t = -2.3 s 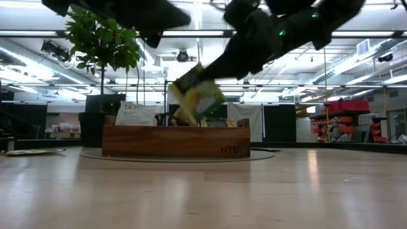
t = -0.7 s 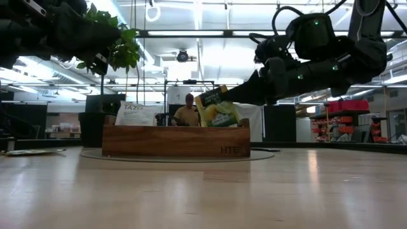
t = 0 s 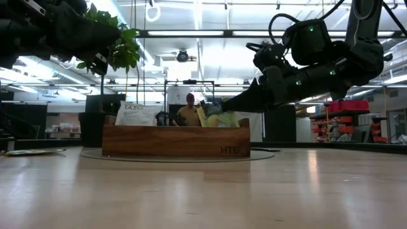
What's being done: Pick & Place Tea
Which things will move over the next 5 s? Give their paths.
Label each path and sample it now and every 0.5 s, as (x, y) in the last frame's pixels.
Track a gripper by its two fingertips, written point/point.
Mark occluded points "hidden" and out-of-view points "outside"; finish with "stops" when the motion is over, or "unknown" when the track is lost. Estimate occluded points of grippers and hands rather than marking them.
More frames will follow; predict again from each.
yellow-green tea packet: (218, 122) (219, 137) stops
robot's left gripper: (121, 34)/(120, 33) (121, 34)/(120, 33) (119, 28)/(117, 26) (128, 51)/(120, 42) (94, 80)/(83, 69) (65, 118)/(64, 117) (61, 141)/(59, 146) (58, 148)/(57, 155) (52, 157)/(52, 159) (53, 154)/(53, 154) (58, 136)/(58, 136)
robot's right gripper: (222, 106)/(222, 107) (223, 96)/(223, 97) (226, 95)/(225, 97) (227, 98)/(226, 100) (228, 102)/(227, 103) (228, 99)/(227, 101) stops

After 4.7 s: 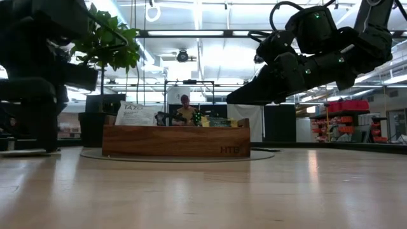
robot's left gripper: (53, 149)/(53, 149) (60, 131)/(60, 131) (53, 140)/(49, 148) (57, 153)/(51, 157) (51, 156)/(51, 156) (65, 138)/(64, 137) (67, 142)/(58, 142) (58, 158)/(51, 162) (56, 157)/(46, 158) (59, 153)/(48, 152) (55, 167)/(43, 169)

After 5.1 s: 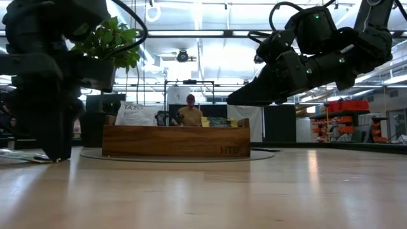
yellow-green tea packet: (23, 156) (28, 154) (77, 159) (109, 163) (110, 162) (117, 159) (146, 148) (177, 129) (211, 91) stops
robot's left gripper: (52, 168)/(41, 170) (76, 164)/(76, 164) (101, 138)/(101, 138) (150, 97)/(150, 97) (134, 111)/(121, 105) (123, 170)/(100, 171) (130, 167)/(129, 167) (183, 129)/(183, 129) (215, 87)/(215, 87) (210, 90)/(210, 91) (212, 89)/(212, 90)
robot's right gripper: (229, 98)/(227, 101) (229, 97)/(227, 101) (229, 97)/(227, 101) (234, 77)/(229, 86) (241, 83)/(236, 92) (241, 84)/(236, 92) (259, 89)/(250, 100) (263, 62)/(255, 83) (246, 51)/(244, 75) (234, 70)/(237, 89) (226, 68)/(230, 86)

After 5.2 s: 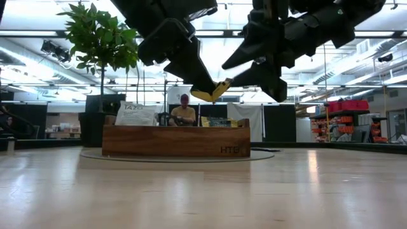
yellow-green tea packet: (212, 90) (212, 90) (213, 90) (225, 90) (242, 91) (235, 78) (228, 83) (230, 105) (229, 114) (226, 116) (224, 123)
robot's left gripper: (213, 89)/(213, 90) (213, 88)/(213, 89) (216, 85)/(216, 86) (207, 88)/(206, 91) (221, 81)/(220, 80) (185, 39)/(177, 27) (149, 29)/(137, 16) (147, 27)/(134, 17) (141, 27)/(127, 16) stops
robot's right gripper: (223, 66)/(227, 83) (225, 76)/(229, 91) (225, 80)/(225, 81) (238, 87)/(238, 87) (252, 82)/(252, 82) (245, 70)/(245, 70) (237, 74)/(237, 74) (234, 93)/(234, 93) (233, 100)/(233, 100) (236, 102)/(236, 102) (234, 106)/(227, 104)

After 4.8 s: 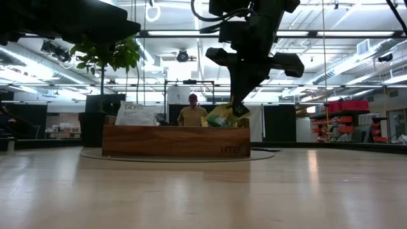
yellow-green tea packet: (227, 119) (221, 129) stops
robot's left gripper: (141, 28)/(127, 16) (140, 31)/(127, 19) (142, 31)/(131, 19) (144, 31)/(132, 20) (149, 36)/(142, 26) (149, 49)/(143, 37) (152, 47)/(148, 39) (153, 52)/(151, 45) (153, 54)/(150, 48) (152, 58)/(148, 53) (152, 58)/(148, 53)
robot's right gripper: (235, 105)/(234, 105) (229, 105)/(216, 99) (216, 60)/(208, 62) (225, 36)/(219, 39) (239, 49)/(235, 52) (244, 56)/(241, 58) (252, 82)/(253, 86) (271, 121)/(279, 125) (275, 142)/(288, 147) (272, 155)/(284, 157) (277, 156)/(280, 157)

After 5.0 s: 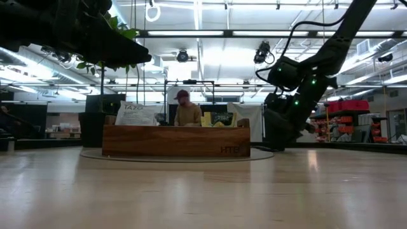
dark tea packet: (262, 149) (260, 134) (257, 118) (255, 103) (236, 77) (215, 73) (190, 80) (184, 99) (178, 117) (179, 129) hidden
robot's left gripper: (152, 58)/(148, 53) (152, 58)/(148, 53) (152, 58)/(149, 53) (152, 60)/(148, 54) (153, 54)/(150, 47) (148, 37)/(141, 26) (123, 37)/(112, 25) (122, 39)/(112, 28) stops
robot's right gripper: (277, 156)/(280, 157) (277, 143)/(277, 143) (268, 112)/(268, 112) (261, 96)/(261, 96) (243, 64)/(243, 64) (223, 65)/(223, 65) (194, 68)/(194, 68) (186, 90)/(186, 90) (182, 109)/(182, 109) (182, 111)/(183, 110) (179, 99)/(179, 92)

